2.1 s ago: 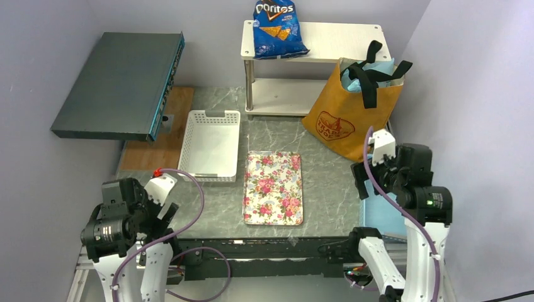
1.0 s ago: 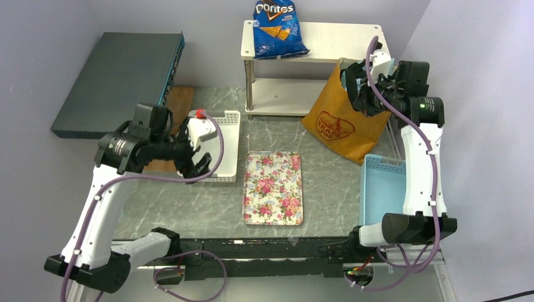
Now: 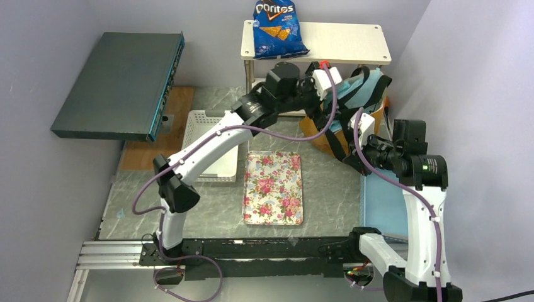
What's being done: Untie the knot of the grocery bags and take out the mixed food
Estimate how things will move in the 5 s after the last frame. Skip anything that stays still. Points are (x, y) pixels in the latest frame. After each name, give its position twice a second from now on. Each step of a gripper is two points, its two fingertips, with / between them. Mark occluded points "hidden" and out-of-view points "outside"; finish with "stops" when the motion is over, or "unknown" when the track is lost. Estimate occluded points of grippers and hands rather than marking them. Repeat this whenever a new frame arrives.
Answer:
mustard tote bag with black handles: (345, 117) (330, 133) (332, 137) (332, 138) (332, 139) (331, 141) (331, 142) (330, 143) (329, 144) (329, 144) (330, 139)
light blue printed plastic bag: (351, 103) (331, 128) (330, 131) (330, 132) (329, 133) (329, 134) (329, 136) (329, 136) (327, 137) (325, 134) (327, 127)
robot's left gripper: (328, 87)/(340, 112) (318, 108)/(320, 110) (321, 112)/(321, 112) (321, 115)/(321, 115) (320, 114)/(320, 114) (294, 97)/(301, 117) (318, 140)/(314, 153) (309, 158)/(307, 163) (324, 117)/(324, 117) (335, 63)/(337, 65) (280, 55)/(297, 75)
robot's right gripper: (343, 160)/(344, 159) (342, 159)/(345, 156) (342, 147)/(358, 128) (348, 148)/(366, 124) (362, 143)/(370, 137) (358, 136)/(359, 136) (356, 138)/(357, 137) (357, 138)/(357, 137) (357, 138)/(357, 138) (354, 137)/(354, 137) (360, 127)/(360, 127)

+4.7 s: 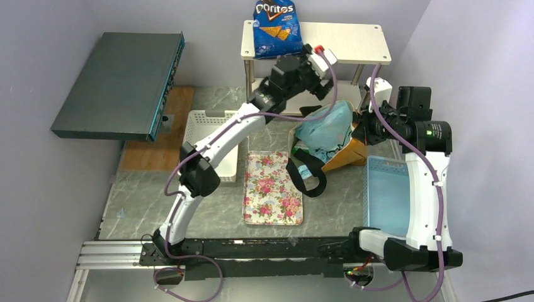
mustard tote bag with black handles: (329, 143) (330, 135) (330, 135) (334, 130) (339, 124) (354, 115) (358, 109) stops
light blue printed plastic bag: (325, 131) (330, 124) (329, 125) (334, 109) (334, 91) (294, 61) (269, 119) (266, 149) (275, 164) (298, 169) (321, 175)
robot's left gripper: (318, 59)/(335, 80) (296, 87)/(302, 106) (315, 117)/(325, 139) (324, 123)/(324, 123) (329, 71)/(329, 71) (275, 24)/(275, 24) (265, 108)/(265, 108) (262, 131)/(262, 131) (272, 142)/(272, 142) (294, 159)/(294, 159) (334, 165)/(334, 165)
robot's right gripper: (354, 134)/(354, 134) (361, 125)/(361, 125) (361, 125)/(361, 125) (363, 122)/(364, 122) (374, 114)/(374, 114) (405, 98)/(406, 98) (415, 90)/(416, 90) (399, 78)/(427, 79) (354, 134)/(377, 121) (345, 162)/(364, 153) (374, 143)/(397, 138)

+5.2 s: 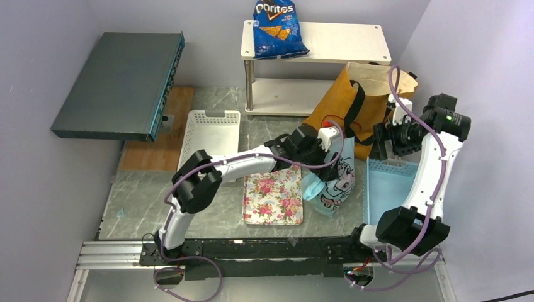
light blue printed plastic bag: (332, 178) (325, 178) (324, 178) (336, 177) (339, 177) (338, 177) (333, 178) (332, 179) (333, 177) (320, 167) (312, 166)
light blue basket: (396, 199) (396, 199) (396, 199) (396, 199) (396, 199) (394, 199) (390, 198) stops
robot's left gripper: (325, 162)/(338, 177) (300, 129)/(309, 150) (271, 149)/(279, 165) (291, 167)/(293, 180) (316, 172)/(317, 179) (296, 178)/(296, 183) (311, 164)/(313, 184) (297, 168)/(303, 182) (314, 177)/(315, 178) (302, 157)/(302, 157) (296, 164)/(296, 164)
robot's right gripper: (370, 156)/(392, 151) (345, 166)/(362, 155) (331, 180)/(339, 173) (358, 184)/(368, 179) (364, 185)/(374, 180) (357, 193)/(365, 188) (354, 188)/(364, 181) (354, 185)/(363, 180) (372, 180)/(382, 176) (364, 169)/(374, 165) (347, 184)/(353, 182)

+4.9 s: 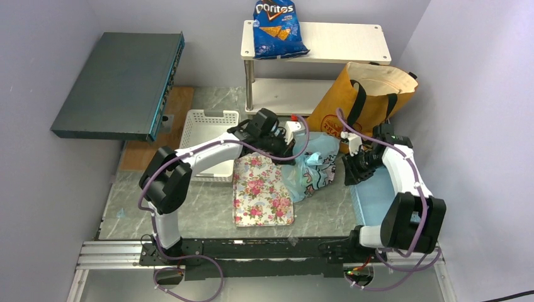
light blue printed plastic bag: (311, 165) (323, 175) (328, 182) (330, 188) (329, 185) (325, 176) (326, 182) (326, 184) (325, 185) (324, 184) (322, 180)
light blue basket: (385, 198) (401, 197) stops
robot's left gripper: (295, 164)/(295, 164) (313, 176)/(313, 176) (313, 170)/(313, 170) (308, 177)/(308, 179) (302, 172)/(302, 172) (282, 164)/(282, 164) (297, 158)/(295, 175) (316, 177)/(309, 190) (304, 178)/(304, 178) (302, 175)/(302, 175) (301, 168)/(301, 168)
robot's right gripper: (346, 184)/(351, 181) (362, 168)/(372, 163) (336, 174)/(346, 158) (323, 182)/(331, 170) (334, 175)/(334, 175) (348, 167)/(348, 166) (337, 168)/(347, 158) (326, 181)/(335, 174) (341, 175)/(341, 175) (329, 169)/(340, 160) (339, 174)/(340, 173)

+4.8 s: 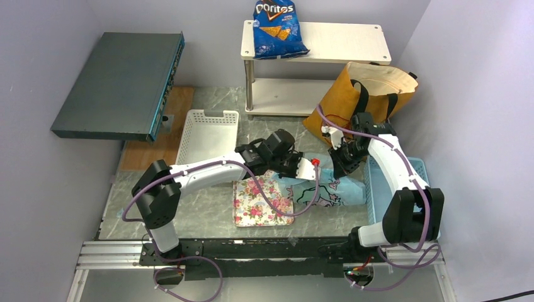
light blue printed plastic bag: (323, 183) (321, 175) (319, 167) (318, 167) (318, 168) (318, 166) (317, 164) (316, 161) (313, 158) stops
robot's left gripper: (303, 170)/(303, 170) (284, 161)/(284, 161) (274, 157)/(274, 157) (268, 151)/(271, 161) (283, 127)/(291, 143) (283, 152)/(283, 152) (265, 156)/(265, 156) (279, 124)/(286, 148) (306, 129)/(314, 144) (307, 122)/(307, 122) (299, 111)/(309, 123)
robot's right gripper: (335, 177)/(336, 177) (359, 162)/(359, 162) (364, 162)/(364, 162) (357, 161)/(367, 155) (324, 153)/(335, 138) (323, 157)/(324, 156) (349, 131)/(349, 130) (334, 119)/(335, 119) (332, 119)/(332, 119) (343, 129)/(344, 129) (347, 133)/(360, 126)

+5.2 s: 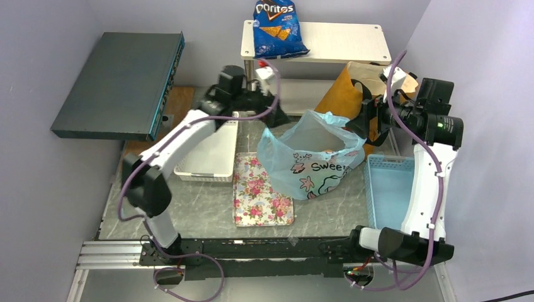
light blue printed plastic bag: (311, 155) (311, 155) (311, 156) (311, 156) (313, 157) (316, 160) stops
robot's left gripper: (281, 105)/(291, 120) (232, 118)/(242, 136) (248, 131)/(255, 149) (242, 128)/(246, 152) (252, 136)/(250, 163) (279, 146)/(267, 172) (294, 160)/(274, 177) (278, 143)/(278, 143) (287, 115)/(279, 128) (257, 91)/(264, 120) (275, 144)/(284, 159)
robot's right gripper: (346, 124)/(366, 112) (301, 152)/(311, 129) (286, 161)/(295, 137) (283, 156)/(290, 127) (287, 176)/(291, 158) (301, 174)/(301, 174) (303, 180)/(303, 180) (309, 186)/(309, 186) (305, 185)/(305, 181) (310, 152)/(327, 126) (322, 166)/(338, 142)

